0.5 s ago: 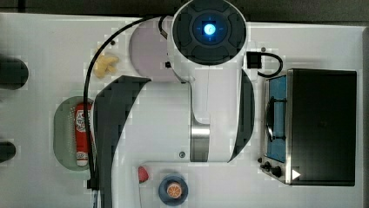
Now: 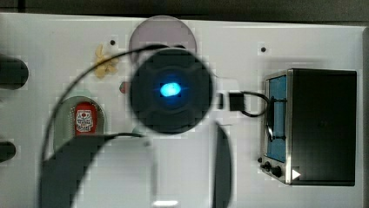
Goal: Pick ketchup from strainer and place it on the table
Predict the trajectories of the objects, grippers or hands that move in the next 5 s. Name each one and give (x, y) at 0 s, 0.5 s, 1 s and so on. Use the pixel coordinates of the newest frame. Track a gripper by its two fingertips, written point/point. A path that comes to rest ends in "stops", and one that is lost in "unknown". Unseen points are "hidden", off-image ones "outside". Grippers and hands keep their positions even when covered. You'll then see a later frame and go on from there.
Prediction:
red ketchup bottle: (85, 132) (85, 132) (85, 132) (85, 132) (85, 132) (85, 132) (83, 130) (64, 123) (44, 106) (97, 72) hidden
gripper: (196, 125)/(166, 97) (122, 117)/(87, 99) (57, 138)/(21, 134) (61, 141)/(31, 141) (83, 141)/(57, 141) (94, 139)/(70, 138) (90, 136)/(73, 134) (70, 135)/(50, 130) (49, 119)/(27, 112) (111, 83)/(91, 73) (206, 75)/(189, 64)

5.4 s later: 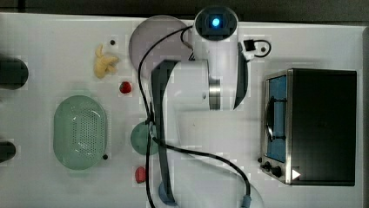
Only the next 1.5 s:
gripper: (223, 82)/(205, 72) (201, 103)/(185, 96) (197, 125)/(181, 118) (204, 115)/(181, 104)

